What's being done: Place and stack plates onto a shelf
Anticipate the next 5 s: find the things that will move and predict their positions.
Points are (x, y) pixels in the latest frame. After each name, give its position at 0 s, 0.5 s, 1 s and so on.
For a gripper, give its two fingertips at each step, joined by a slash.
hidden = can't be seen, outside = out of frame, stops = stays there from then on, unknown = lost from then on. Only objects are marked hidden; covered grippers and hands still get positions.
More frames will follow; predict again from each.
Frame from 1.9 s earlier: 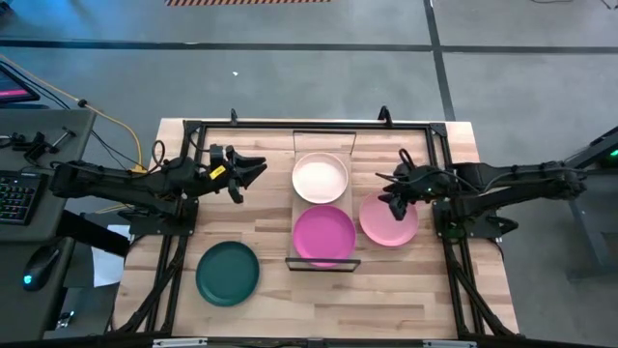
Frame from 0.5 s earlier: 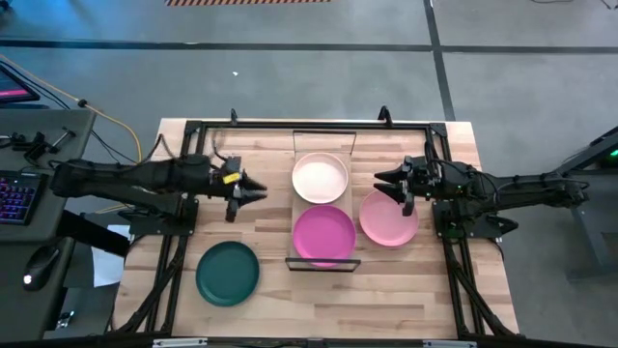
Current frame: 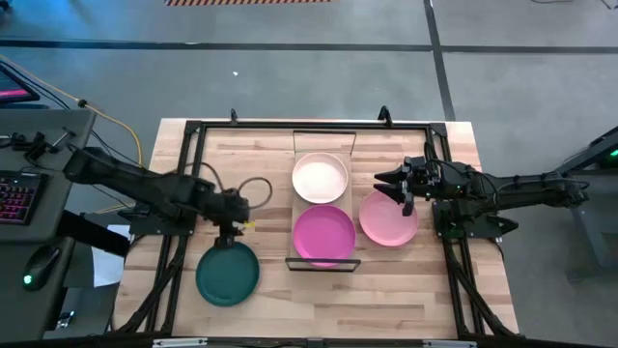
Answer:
dark green plate: (228, 274) (228, 274) (228, 276) (243, 267) (277, 243) (311, 218) (323, 224) (325, 232) (325, 237) stops
robot's left gripper: (243, 223)/(242, 234) (245, 236)/(243, 249) (244, 242)/(241, 255) (231, 251)/(230, 252) (234, 175)/(234, 176) (290, 175)/(290, 175) (303, 203)/(303, 203) (304, 212)/(305, 213) (304, 208)/(308, 214) (290, 163)/(295, 171) (273, 168)/(274, 176)

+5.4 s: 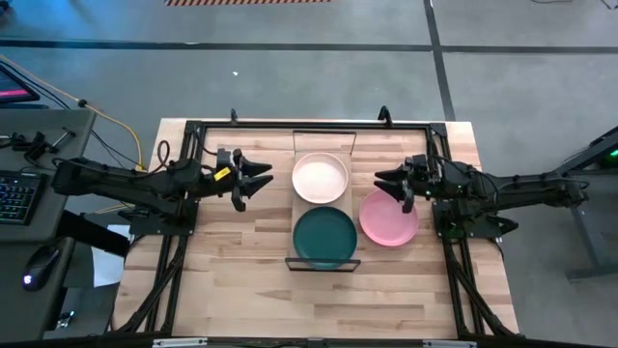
pink plate: (388, 217) (388, 217) (388, 217) (388, 218) (390, 222) (391, 227) (381, 217) (349, 190) (325, 186) (325, 215) (324, 238)
robot's right gripper: (375, 182)/(376, 175) (399, 195)/(407, 192) (405, 204)/(412, 199) (404, 205)/(410, 199) (404, 205)/(407, 202) (410, 206)/(410, 206) (409, 207)/(409, 207) (373, 169)/(373, 169) (353, 169)/(353, 169) (352, 196)/(352, 196) (348, 217)/(348, 217)

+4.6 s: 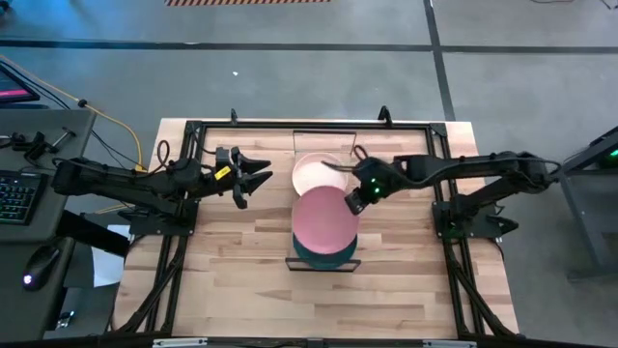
pink plate: (325, 220) (324, 238) stops
robot's left gripper: (271, 163)/(273, 171) (271, 163)/(273, 171) (271, 163)/(273, 171) (271, 163)/(273, 172) (271, 164)/(273, 172) (272, 168)/(273, 172) (257, 171)/(257, 171) (249, 182)/(249, 182) (247, 190)/(247, 190) stops
robot's right gripper: (350, 201)/(350, 201) (348, 217)/(348, 217) (345, 217)/(349, 212) (370, 208)/(376, 198) (364, 189)/(364, 179) (364, 189)/(364, 178) (364, 189)/(364, 178) (364, 189)/(364, 179) (364, 189)/(364, 180) (373, 205)/(372, 197) (391, 203)/(391, 202)

